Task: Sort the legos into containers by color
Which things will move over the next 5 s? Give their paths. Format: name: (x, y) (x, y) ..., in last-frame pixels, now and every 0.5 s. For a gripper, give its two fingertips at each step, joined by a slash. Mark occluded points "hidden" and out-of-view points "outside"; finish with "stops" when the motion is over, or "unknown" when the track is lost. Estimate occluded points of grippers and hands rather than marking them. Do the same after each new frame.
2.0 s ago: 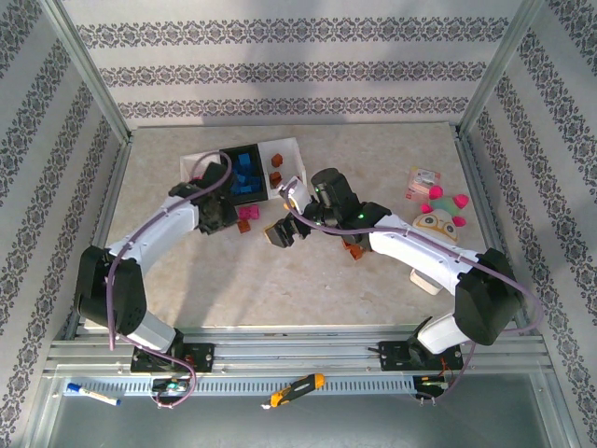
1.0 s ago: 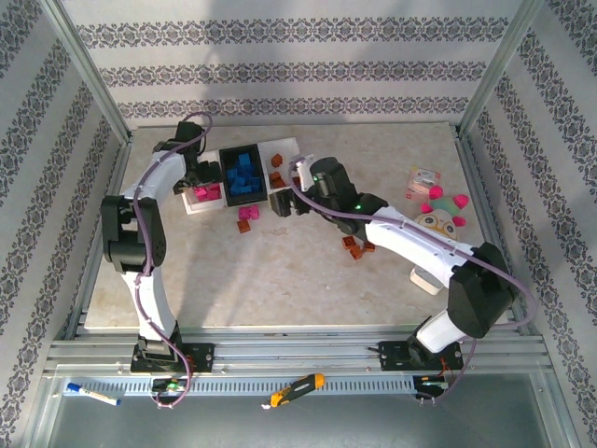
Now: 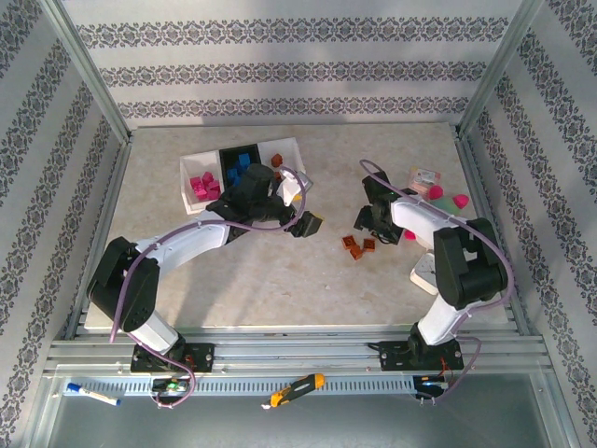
brown lego brick: (377, 231) hidden hidden hidden (281, 167) stops
brown lego brick: (369, 245) (369, 245) (369, 245) hidden hidden hidden hidden (369, 246) (369, 246) hidden (289, 172)
robot's left gripper: (304, 196)/(322, 219) (306, 201)/(322, 225) (298, 209)/(316, 231) (277, 215)/(300, 235) (271, 215)/(295, 235) (275, 213)/(297, 235) (289, 215)/(307, 239) (291, 216)/(308, 241) (291, 217)/(308, 241) (271, 217)/(293, 239) (263, 211)/(287, 232)
robot's right gripper: (365, 227)/(388, 236) (371, 234)/(381, 238) (351, 212)/(359, 214) (297, 162)/(305, 162) (279, 150)/(294, 150) (299, 162)/(321, 163) (351, 221)/(373, 226) (359, 240)/(376, 244) (366, 243)/(374, 245) (308, 181)/(316, 182) (282, 158)/(293, 158)

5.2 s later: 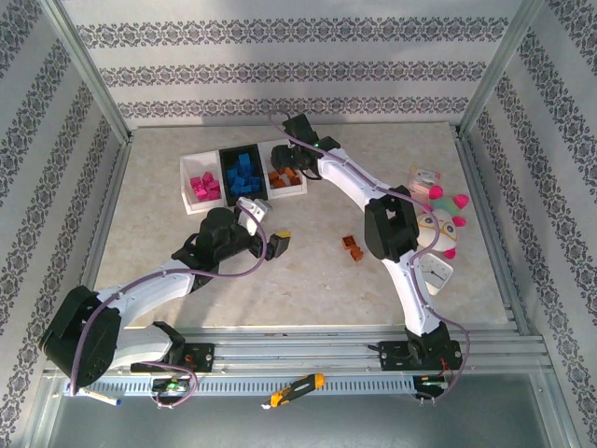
brown lego brick: (349, 242) (349, 242) (349, 242) (347, 239) hidden hidden hidden (285, 162) stops
robot's left gripper: (264, 212)/(288, 233) (278, 215)/(298, 238) (282, 218)/(300, 241) (283, 217)/(301, 242) (278, 212)/(297, 238) (269, 214)/(289, 239) (269, 215)/(290, 242) (276, 220)/(293, 248) (278, 223)/(293, 252) (277, 222)/(293, 250) (262, 221)/(283, 246)
robot's right gripper: (279, 159)/(298, 158) (319, 194)/(343, 192) (334, 237)/(356, 231) (342, 246)/(353, 243) (317, 201)/(326, 200) (284, 153)/(293, 153) (292, 163)/(313, 161) (341, 228)/(363, 223) (350, 255)/(364, 252) (353, 250)/(358, 249) (300, 188)/(306, 187)

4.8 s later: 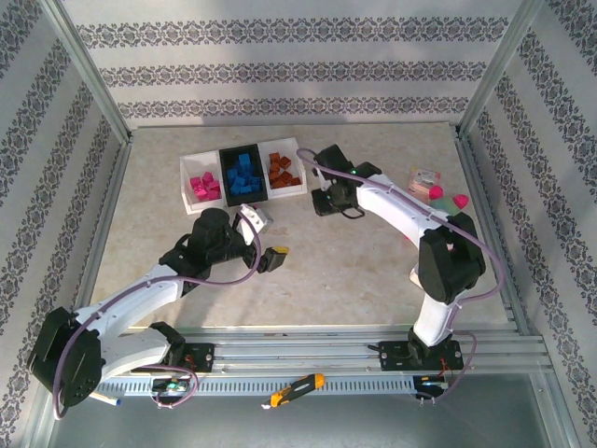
brown lego brick: hidden hidden hidden hidden hidden hidden (243, 227) hidden (287, 169) (292, 168) hidden
robot's left gripper: (267, 222)/(287, 249) (255, 222)/(278, 246) (231, 218)/(263, 226) (213, 230)/(243, 221) (234, 228)/(256, 221) (235, 228)/(247, 224) (235, 217)/(244, 215) (258, 166)/(267, 164) (270, 157)/(285, 155) (240, 167)/(270, 164) (197, 213)/(232, 208)
robot's right gripper: (321, 208)/(326, 207) (281, 167)/(286, 166) (273, 153)/(293, 151) (296, 168)/(322, 163) (304, 183)/(330, 178) (305, 182)/(332, 177) (308, 179)/(335, 175) (316, 180)/(343, 178) (322, 180)/(349, 179) (296, 192)/(322, 189) (255, 195)/(278, 193)

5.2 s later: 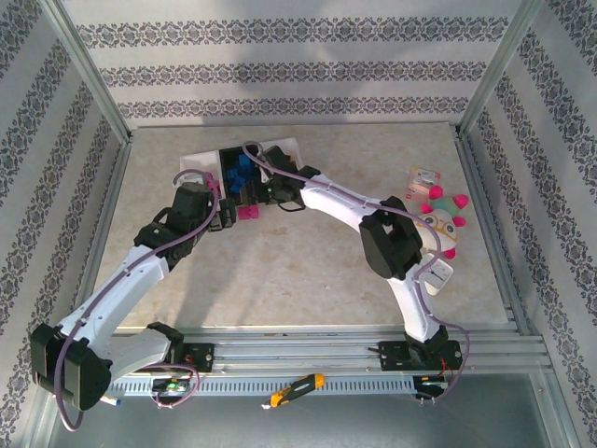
pink lego brick: (254, 212) (254, 212) (254, 212) (256, 213) hidden hidden hidden hidden (214, 193) hidden hidden
robot's left gripper: (190, 211)/(226, 206) (180, 215)/(216, 208) (180, 219)/(215, 212) (179, 221)/(215, 214) (179, 222)/(214, 214) (179, 224)/(214, 216) (169, 234)/(205, 226) (169, 236)/(205, 229) (184, 235)/(219, 231) (209, 217)/(242, 216) (232, 204)/(258, 204)
robot's right gripper: (248, 196)/(268, 194) (247, 205)/(263, 203) (252, 209)/(263, 208) (252, 209)/(267, 208) (255, 213)/(267, 212) (259, 209)/(264, 209) (220, 173)/(225, 172) (207, 178)/(214, 176) (210, 177)/(226, 170) (271, 185)/(291, 179) (292, 198)/(313, 193)

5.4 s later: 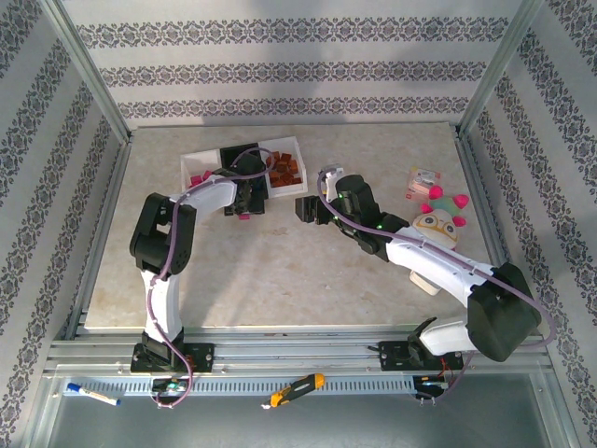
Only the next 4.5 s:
pink lego brick: (243, 214) hidden hidden hidden (208, 175) stops
robot's left gripper: (236, 210)/(255, 209) (239, 214)/(248, 213) (225, 190)/(235, 189) (191, 166)/(200, 164) (185, 162)/(207, 156) (164, 171)/(198, 163) (165, 226)/(199, 224) (175, 217)/(207, 217) (179, 209)/(210, 210) (182, 207)/(213, 209)
robot's right gripper: (299, 200)/(320, 195) (300, 201)/(322, 197) (274, 197)/(294, 187) (245, 197)/(264, 184) (246, 195)/(266, 182) (302, 173)/(330, 165) (383, 203)/(417, 203) (385, 205)/(418, 206) stops

